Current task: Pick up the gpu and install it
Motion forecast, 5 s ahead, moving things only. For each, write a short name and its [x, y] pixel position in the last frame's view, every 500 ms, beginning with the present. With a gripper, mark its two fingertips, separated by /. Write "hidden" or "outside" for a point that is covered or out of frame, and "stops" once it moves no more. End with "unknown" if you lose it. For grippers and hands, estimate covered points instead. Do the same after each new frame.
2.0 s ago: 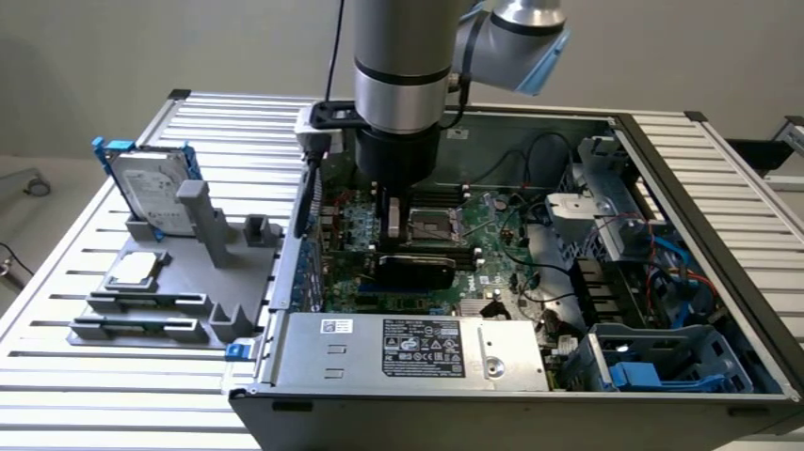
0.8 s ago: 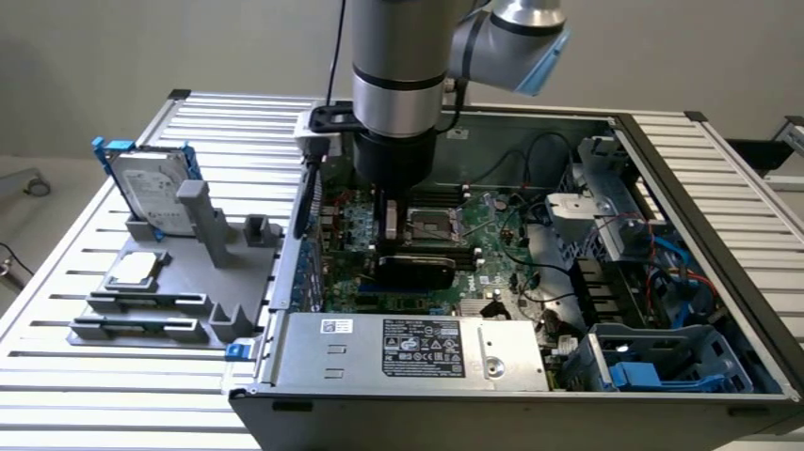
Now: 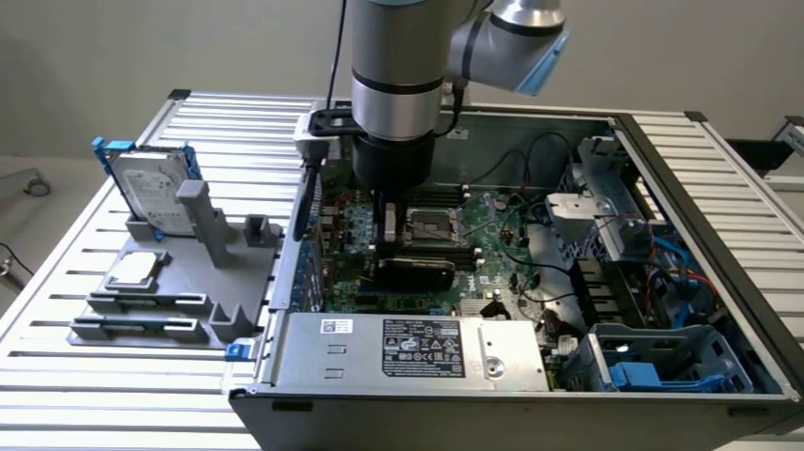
gripper: [386, 253]/[386, 253] [386, 251]/[386, 251] [382, 244]/[382, 244] [369, 242]/[369, 243] [359, 239]/[359, 240] [351, 236]/[351, 236] [345, 234]/[345, 234] [340, 233]/[340, 233] [336, 232]/[336, 233] stops

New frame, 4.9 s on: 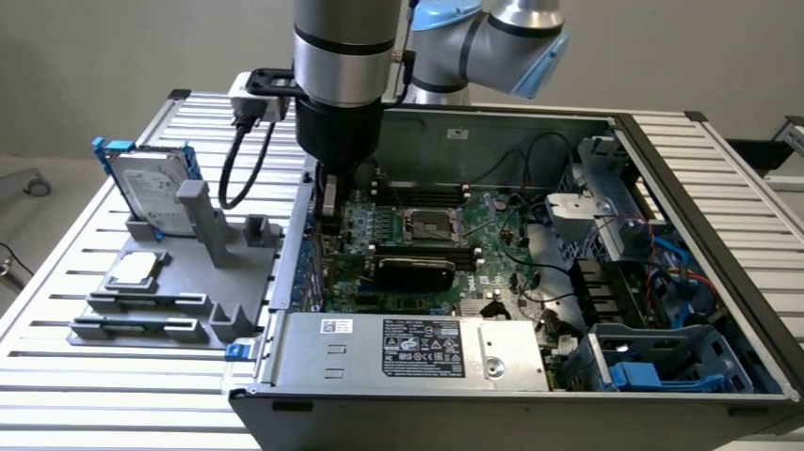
gripper: [331, 230]/[331, 231] [329, 230]/[329, 231] [327, 230]/[327, 230] [326, 229]/[326, 229] [326, 229]/[326, 229] [325, 229]/[325, 230] [326, 229]/[326, 230] [326, 224]/[326, 225] [332, 222]/[331, 222] [347, 224]/[347, 224] [366, 227]/[366, 228]

